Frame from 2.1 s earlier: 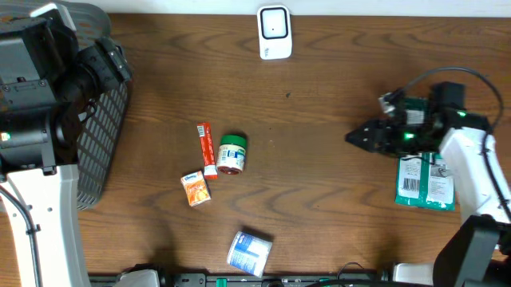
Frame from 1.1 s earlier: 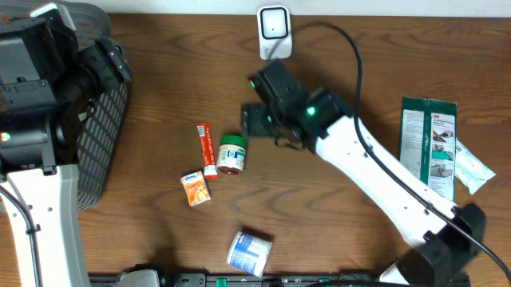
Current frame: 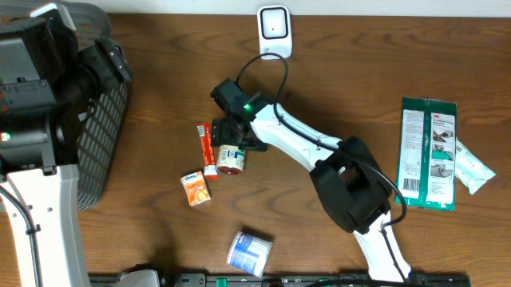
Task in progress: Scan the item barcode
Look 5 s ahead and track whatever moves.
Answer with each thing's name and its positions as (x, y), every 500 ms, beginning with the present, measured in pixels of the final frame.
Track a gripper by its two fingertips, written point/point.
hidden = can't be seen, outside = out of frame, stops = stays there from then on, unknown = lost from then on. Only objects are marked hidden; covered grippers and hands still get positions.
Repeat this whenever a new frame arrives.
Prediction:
small jar with green lid: (232, 154) (237, 157) (237, 159) (232, 163) (227, 167) (227, 164) (228, 162) stops
robot's right gripper: (217, 141)/(250, 145) (231, 132)/(263, 135) (216, 130)/(250, 142) (218, 145)/(252, 158) (210, 162)/(247, 161) (217, 174)/(245, 152) (233, 175)/(253, 143) (228, 168)/(245, 132) (240, 171)/(241, 133) (214, 140)/(251, 134) (206, 151)/(238, 175)

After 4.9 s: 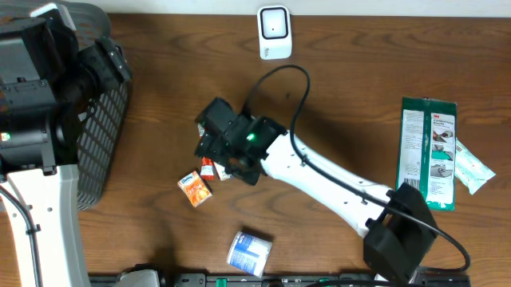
small jar with green lid: (231, 162) (235, 163) (239, 164) (244, 168) (250, 172) (253, 172) (247, 159) (239, 144) (231, 129) hidden (237, 120)
robot's right gripper: (205, 151)/(240, 172) (213, 153)/(236, 183) (237, 150)/(252, 170) (249, 155)/(270, 167) (243, 158)/(269, 174) (245, 163)/(265, 175) (251, 157)/(273, 163) (245, 133)/(269, 130) (220, 127)/(241, 118) (228, 133)/(248, 123) (228, 143)/(260, 127)

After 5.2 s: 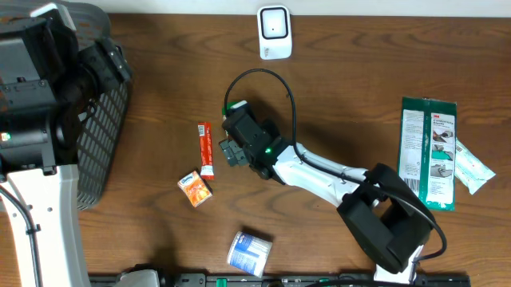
small jar with green lid: (237, 120) (239, 120) (239, 120) (239, 121) (235, 115) (228, 108) hidden (221, 131) (227, 136) (235, 142) (243, 148)
robot's right gripper: (229, 144)/(261, 128) (220, 114)/(251, 103) (220, 102)/(253, 96) (227, 111)/(243, 107) (227, 94)/(247, 90) (193, 113)/(213, 105) (207, 133)/(226, 125) (210, 126)/(230, 119) (237, 131)/(255, 124) (234, 138)/(252, 129) (221, 148)/(254, 129)

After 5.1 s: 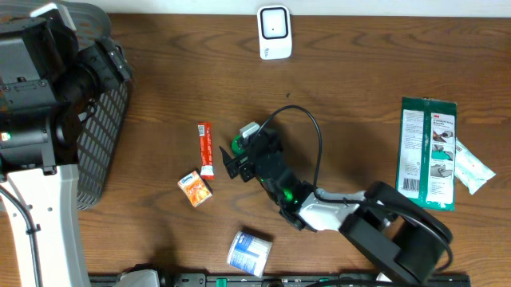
small jar with green lid: (244, 149) (245, 150) (245, 150) (245, 150) (245, 150) (245, 150) (247, 150) (246, 145) (244, 139) (250, 103) (262, 47)
robot's right gripper: (222, 147)/(254, 127) (234, 129)/(269, 105) (228, 112)/(267, 91) (222, 139)/(255, 125) (226, 147)/(257, 137) (230, 153)/(256, 143) (236, 154)/(257, 145) (240, 158)/(262, 149) (238, 155)/(258, 147) (237, 102)/(261, 90) (260, 49)/(286, 37)

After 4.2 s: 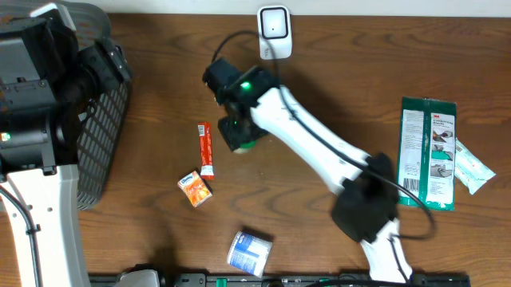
small jar with green lid: (243, 137) (255, 81) (267, 24) hidden hidden hidden hidden hidden hidden hidden hidden
robot's right gripper: (232, 140)/(253, 130) (251, 75)/(275, 63) (262, 38)/(289, 27) (259, 17)/(285, 10) (263, 21)/(285, 13) (270, 8)/(292, 3) (267, 20)/(288, 16) (266, 22)/(287, 18) (266, 25)/(286, 22) (265, 21)/(286, 18) (289, 6)/(315, 0)

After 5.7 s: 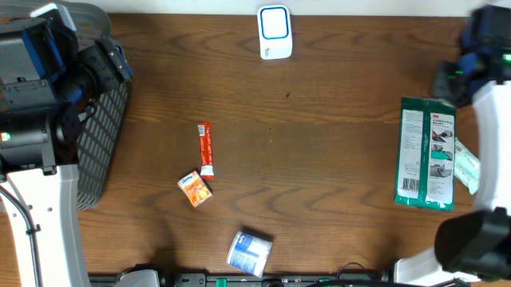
white tub with blue label: (249, 254) (249, 254) (249, 254) (249, 254) (249, 254) (249, 254) (249, 254) (250, 250) (251, 239) (253, 226) (255, 215)
robot's right gripper: (445, 88)/(474, 94) (471, 122)/(492, 134) (464, 119)/(497, 142) (480, 81)/outside (362, 104)/(362, 104) (265, 195)/(265, 195) (245, 260)/(245, 260) (253, 270)/(253, 270) (253, 257)/(253, 257) (253, 246)/(253, 246) (253, 238)/(253, 238)

